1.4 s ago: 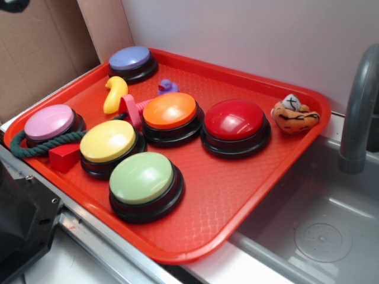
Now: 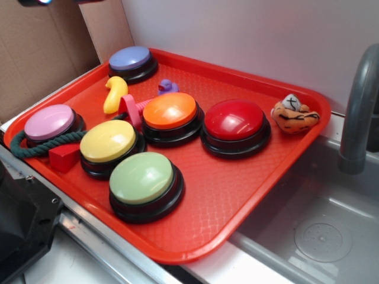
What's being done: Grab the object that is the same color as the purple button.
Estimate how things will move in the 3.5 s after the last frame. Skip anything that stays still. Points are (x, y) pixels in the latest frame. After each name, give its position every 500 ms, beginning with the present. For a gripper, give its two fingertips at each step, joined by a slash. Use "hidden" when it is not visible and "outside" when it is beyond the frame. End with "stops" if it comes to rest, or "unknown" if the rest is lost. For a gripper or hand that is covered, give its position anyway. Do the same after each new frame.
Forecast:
small purple rubber duck: (168, 89) (168, 89) (168, 89) (168, 89) (168, 89) (161, 75) (149, 52) (139, 33)
robot's right gripper: (56, 9)/(99, 5) (106, 38)/(148, 28) (133, 66)/(173, 58) (147, 92)/(186, 86) (155, 98)/(190, 93) (161, 97)/(187, 93) (151, 79)/(177, 75) (130, 35)/(157, 34)

